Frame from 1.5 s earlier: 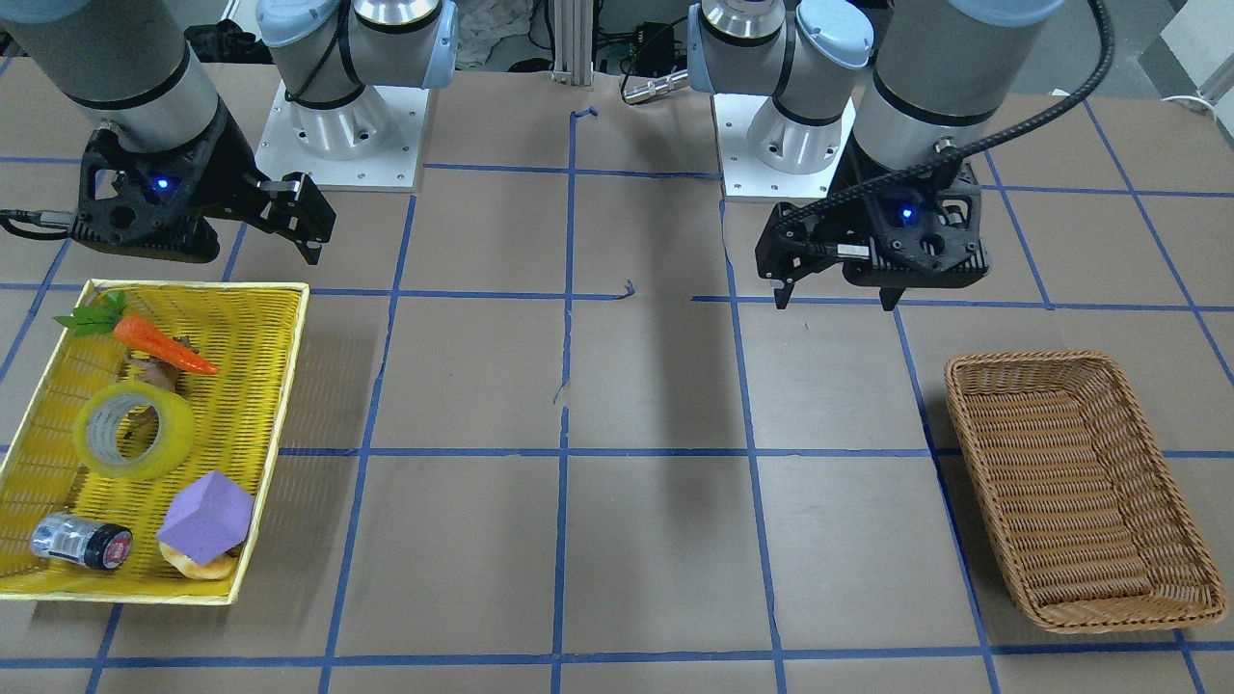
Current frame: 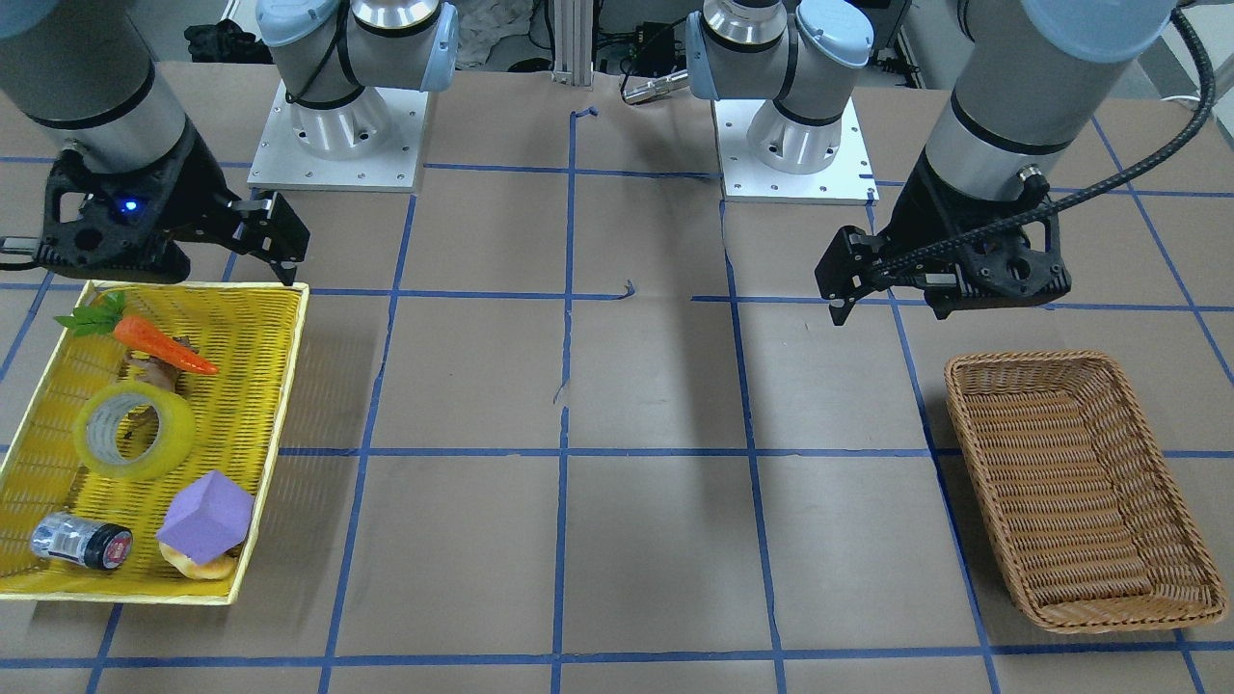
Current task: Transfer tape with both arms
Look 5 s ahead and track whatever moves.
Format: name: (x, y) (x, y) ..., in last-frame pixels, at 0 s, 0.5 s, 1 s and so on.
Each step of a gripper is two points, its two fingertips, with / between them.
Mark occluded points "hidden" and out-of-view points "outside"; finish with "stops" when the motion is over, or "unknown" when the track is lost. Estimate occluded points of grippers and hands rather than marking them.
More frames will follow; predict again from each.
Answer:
yellow tape roll: (135, 430) (135, 430) (135, 430) (135, 430) (154, 427) (246, 412) (338, 396) (433, 381) (537, 366) (618, 356) (622, 360)
robot's right gripper: (288, 276)/(191, 271) (174, 353)/(75, 370) (190, 421)/(104, 442) (209, 403)/(134, 419) (187, 411)/(154, 417) (155, 395)/(136, 398) (271, 371)/(252, 372) (498, 366)/(481, 366) (620, 356)/(605, 354) (659, 350)/(645, 349) (668, 361)/(620, 358)

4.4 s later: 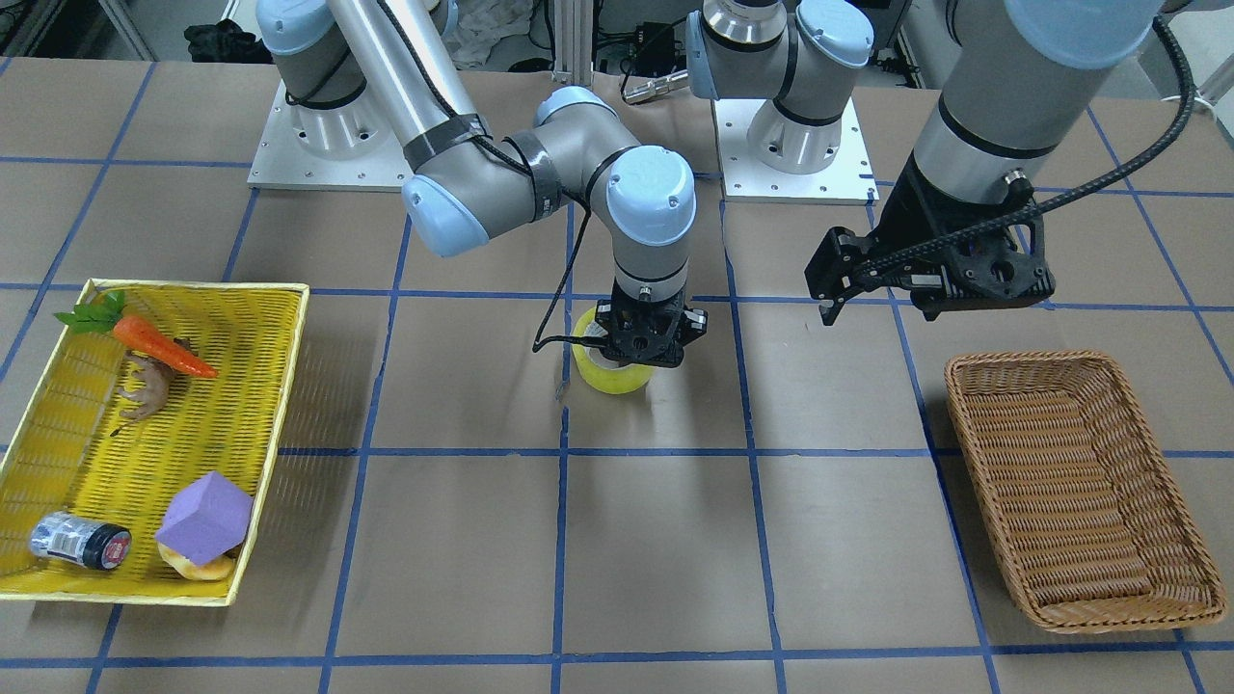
yellow tape roll: (615, 355) (622, 359) (625, 363) (629, 366) (629, 366) (629, 366) (629, 366) (632, 367) (643, 368) (749, 373) (925, 384)
robot's left gripper: (920, 313)/(829, 318) (919, 314)/(827, 318) (886, 306)/(799, 308) (784, 298)/(702, 292) (695, 332)/(626, 324) (689, 353)/(624, 346) (686, 369)/(623, 363) (668, 367)/(635, 366) (664, 362)/(649, 362) (770, 380)/(754, 381) (970, 385)/(954, 384)
robot's right gripper: (655, 349)/(640, 347) (674, 358)/(636, 356) (573, 368)/(497, 362) (424, 348)/(339, 339) (392, 328)/(304, 317) (356, 308)/(267, 293) (344, 287)/(254, 271) (346, 282)/(256, 266) stops

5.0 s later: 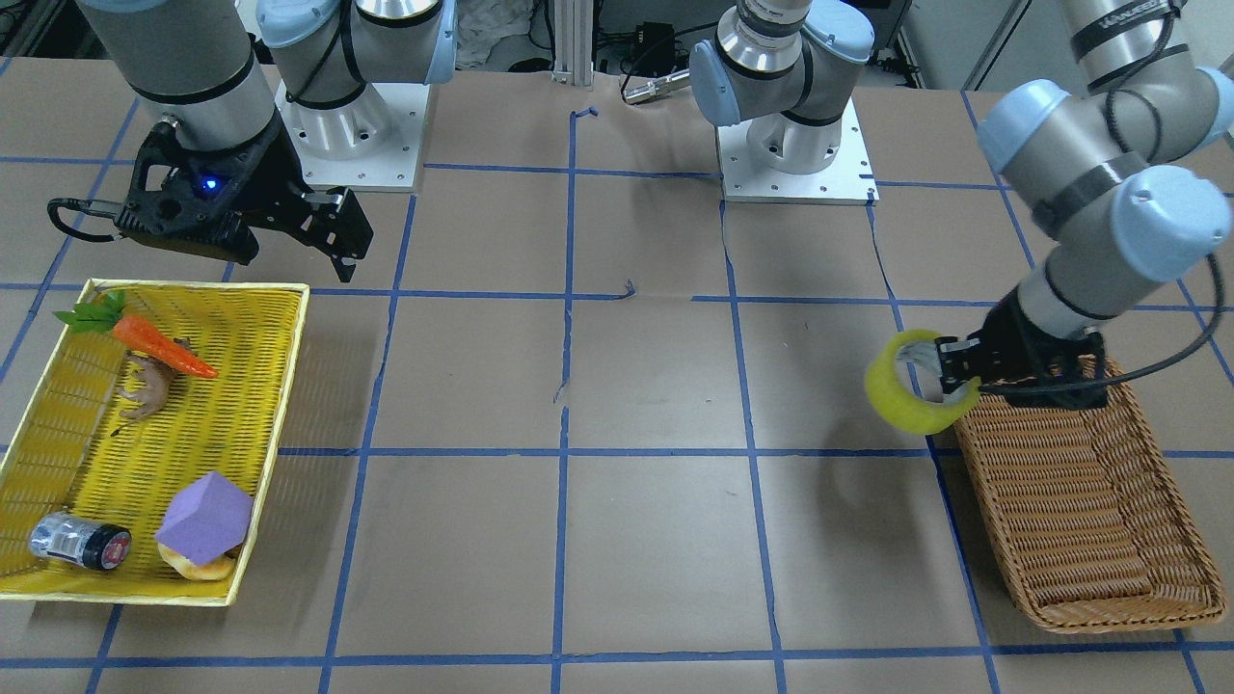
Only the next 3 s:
yellow tape roll: (920, 382) (982, 411) (1044, 441) (1062, 456) (1057, 463) stops
robot's left gripper: (955, 386)/(938, 386) (1089, 381)/(1072, 380) (1118, 441)/(1100, 441) (1126, 463)/(1077, 464) (1134, 440)/(1057, 436) (981, 383)/(894, 378) (890, 328)/(802, 323)

